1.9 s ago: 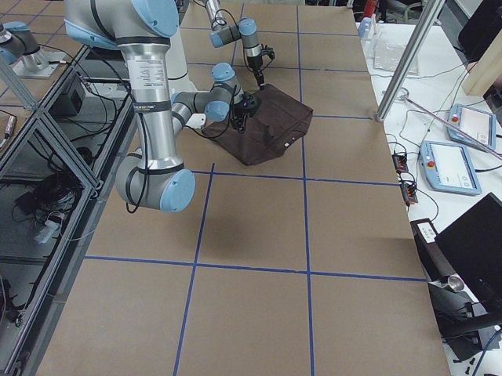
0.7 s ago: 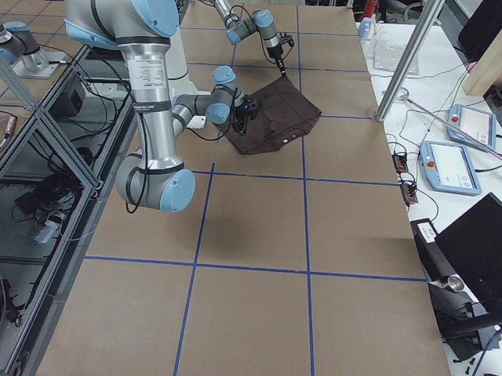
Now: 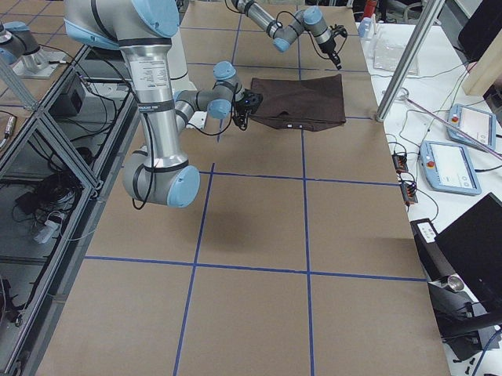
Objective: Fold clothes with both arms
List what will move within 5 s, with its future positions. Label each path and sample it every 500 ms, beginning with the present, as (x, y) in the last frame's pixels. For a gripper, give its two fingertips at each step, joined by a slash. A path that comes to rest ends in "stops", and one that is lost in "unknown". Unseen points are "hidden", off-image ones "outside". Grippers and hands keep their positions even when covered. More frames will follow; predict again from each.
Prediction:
robot's left gripper: (338, 69)/(338, 69) (332, 65)/(334, 67) (327, 63)/(329, 65) (327, 63)/(329, 65) (327, 63)/(329, 65) (323, 63)/(325, 64) (287, 74)/(289, 76) (259, 79)/(261, 82) (246, 80)/(249, 84) (245, 83)/(247, 87) (244, 87)/(244, 87)
robot's right gripper: (255, 112)/(246, 127) (255, 107)/(245, 121) (258, 106)/(248, 117) (258, 109)/(249, 119) (255, 113)/(253, 116) (255, 112)/(254, 112) (252, 112)/(252, 112) stops

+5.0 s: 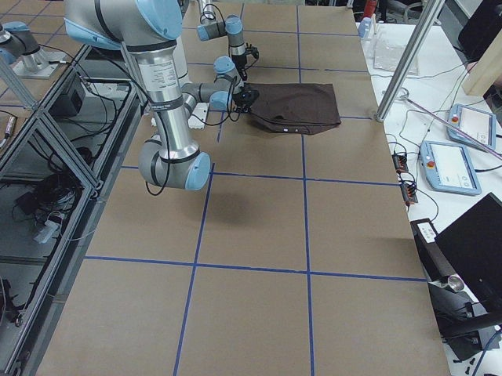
dark brown shirt: (293, 107) (278, 109) (272, 110) (276, 111) (281, 113) stops
robot's left gripper: (244, 87)/(244, 87) (239, 78)/(239, 78) (243, 66)/(243, 67) (274, 72)/(274, 72) (300, 83)/(300, 83) (321, 70)/(323, 74) (318, 46)/(319, 50) (324, 1)/(322, 6) outside outside outside
robot's right gripper: (250, 112)/(249, 113) (239, 108)/(239, 109) (240, 98)/(239, 98) (271, 103)/(271, 103) (299, 114)/(297, 117) (327, 108)/(318, 122) (338, 131)/(330, 148) (354, 177)/(353, 198) (345, 219)/(351, 247) (333, 232)/(338, 260) (327, 237)/(332, 266)

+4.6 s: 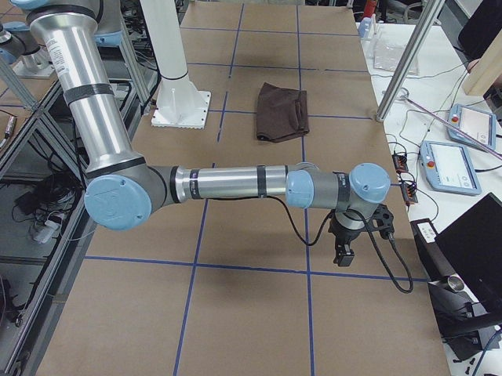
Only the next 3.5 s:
robot's left gripper: outside outside outside outside/(294, 0) outside/(291, 3) outside/(289, 2) stops
robot's right gripper: (332, 232)/(337, 261) (327, 238)/(332, 266) (325, 238)/(329, 267) (319, 231)/(323, 259) (312, 227)/(318, 253) (311, 226)/(317, 252) (310, 227)/(316, 253) (307, 222)/(313, 249)

